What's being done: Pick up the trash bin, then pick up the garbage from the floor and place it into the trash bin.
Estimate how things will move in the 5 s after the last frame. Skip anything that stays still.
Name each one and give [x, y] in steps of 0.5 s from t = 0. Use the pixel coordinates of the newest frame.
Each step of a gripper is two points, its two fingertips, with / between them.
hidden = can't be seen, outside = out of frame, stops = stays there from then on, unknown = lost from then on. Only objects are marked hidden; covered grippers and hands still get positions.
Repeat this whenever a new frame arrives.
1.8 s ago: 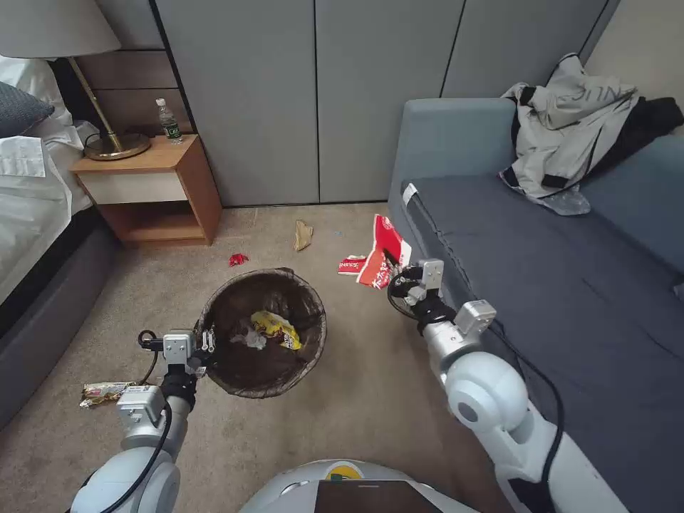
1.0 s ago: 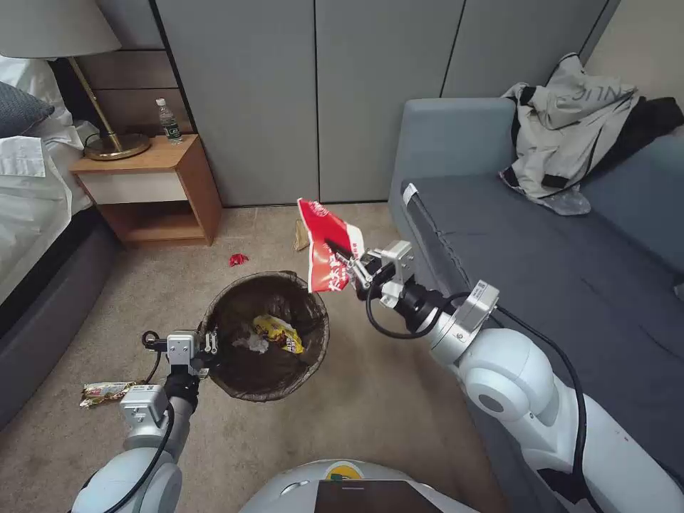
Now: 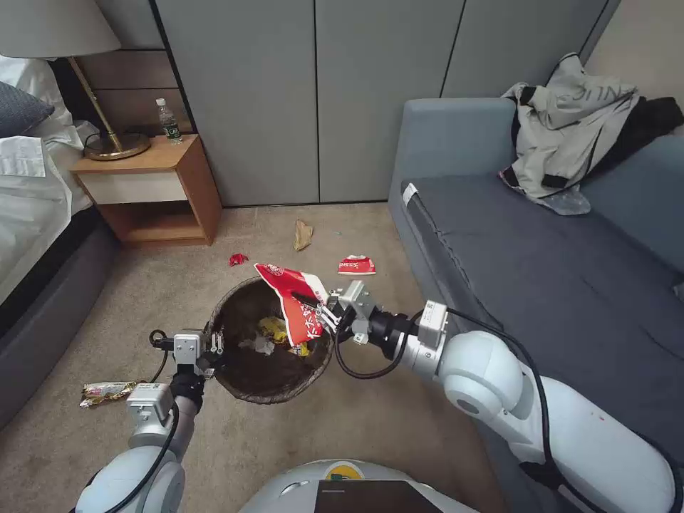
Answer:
flattened red paper cup: [295, 300] [298, 319] [301, 337] [292, 348] [289, 349] [287, 347] stops
crumpled brown paper: [303, 235] [303, 235] [303, 235] [303, 235] [303, 235] [303, 235] [303, 235] [303, 235] [303, 235] [307, 235] [317, 234]
robot's right gripper: [298, 296]/[298, 296] [289, 301]/[289, 301] [292, 293]/[279, 312] [302, 285]/[273, 326] [304, 270]/[271, 310] [339, 256]/[304, 288] [381, 258]/[341, 279] [414, 274]/[371, 287] [436, 293]/[392, 301] stops

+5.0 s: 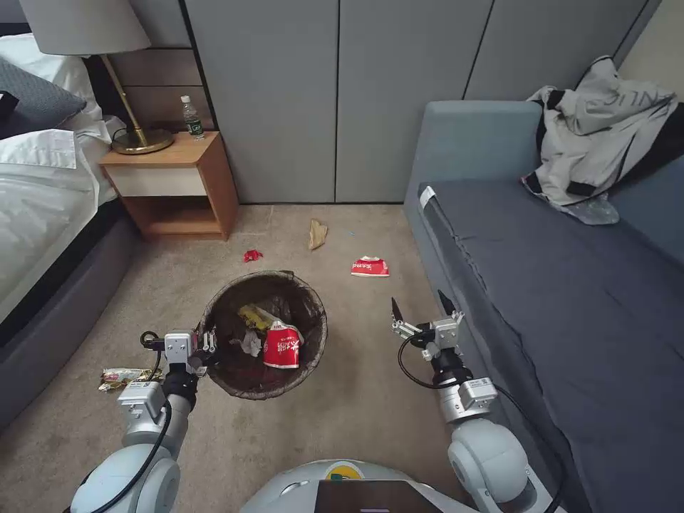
flattened red paper cup: [370, 267] [380, 269] [387, 270] [389, 273] [391, 280] [394, 292] [397, 307] [401, 323] [405, 341] [408, 350] [410, 354]
crumpled brown paper: [317, 234] [329, 233] [336, 233] [337, 235] [338, 241] [338, 250] [339, 261] [340, 273] [342, 286] [342, 292] [342, 295]

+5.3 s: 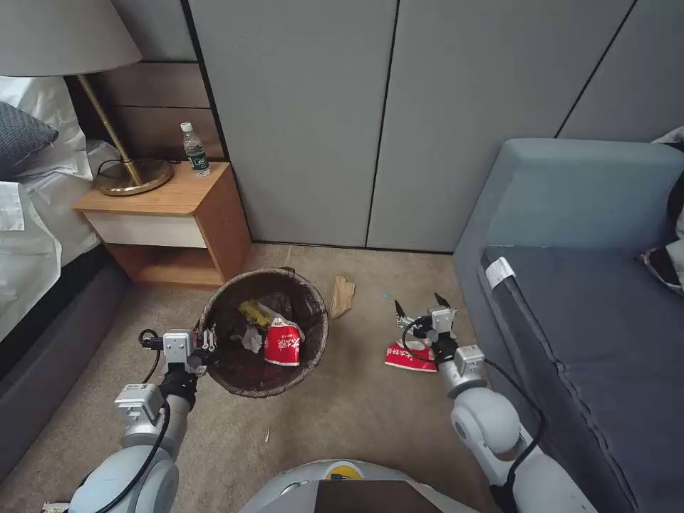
robot's right gripper: [435, 295]/[396, 302] [432, 313]/[397, 319] [431, 324]/[399, 330] [430, 336]/[400, 342] [425, 334]/[397, 343] [424, 340]/[396, 351] [424, 344]/[398, 356] [424, 345]/[398, 357] [416, 347]/[404, 352] [413, 349]/[413, 349] [415, 344]/[415, 344]

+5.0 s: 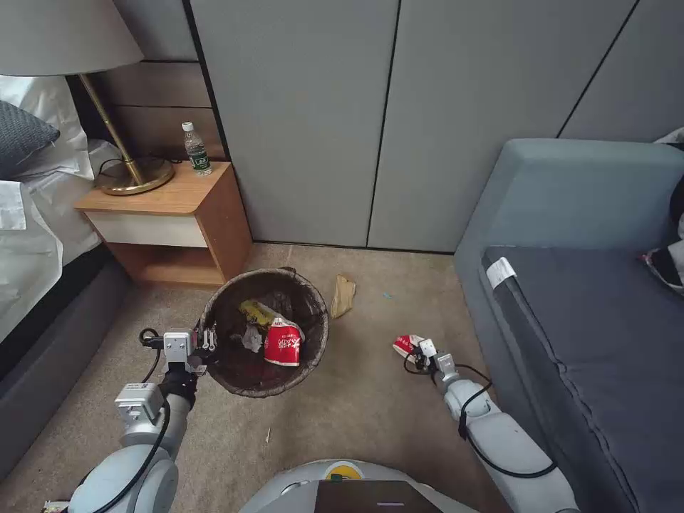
flattened red paper cup: [411, 351] [397, 321] [372, 279] [340, 272] [310, 273] [284, 292] [266, 304] [256, 317] [247, 330] stops
robot's right gripper: [415, 344]/[415, 344] [397, 309]/[396, 309] [375, 266]/[375, 266] [354, 242]/[354, 243] [318, 263]/[317, 263] [288, 282]/[288, 283] [271, 292]/[271, 292] [273, 292]/[262, 308] [282, 281]/[253, 320] [307, 252]/[273, 285] [361, 251]/[326, 276]

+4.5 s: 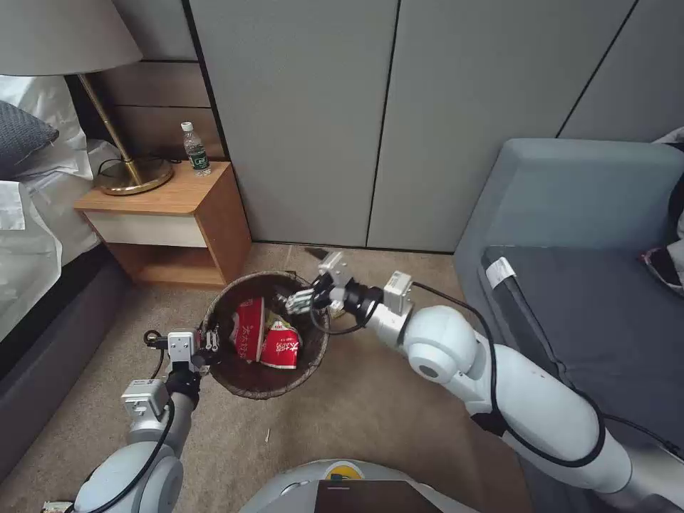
crumpled brown paper: [342, 296] [342, 296] [342, 296] [342, 296] [342, 296] [345, 296] [351, 297] [362, 297] [369, 298] [369, 303] [370, 307]
robot's right gripper: [307, 252]/[273, 285] [361, 251]/[326, 276] [403, 256]/[363, 271] [444, 274]/[399, 283] [462, 290]/[415, 294] [458, 289]/[412, 293] [457, 289]/[411, 293] stops

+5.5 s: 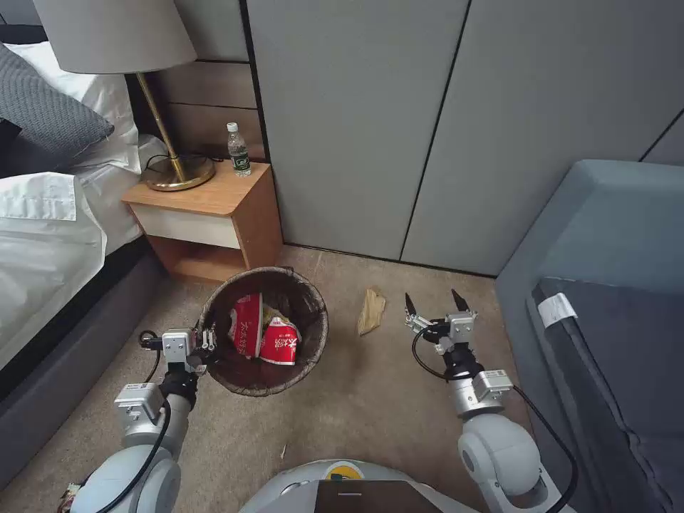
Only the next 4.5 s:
crumpled brown paper: [371, 312] [373, 326] [375, 339] [376, 350] stops
robot's right gripper: [451, 292]/[407, 296] [451, 293]/[407, 296] [449, 293]/[406, 297] [446, 295]/[403, 298] [429, 299]/[390, 303] [409, 306]/[375, 312] [403, 320]/[372, 326] [392, 333]/[363, 338] [385, 341]/[357, 346] [379, 346]/[363, 348]

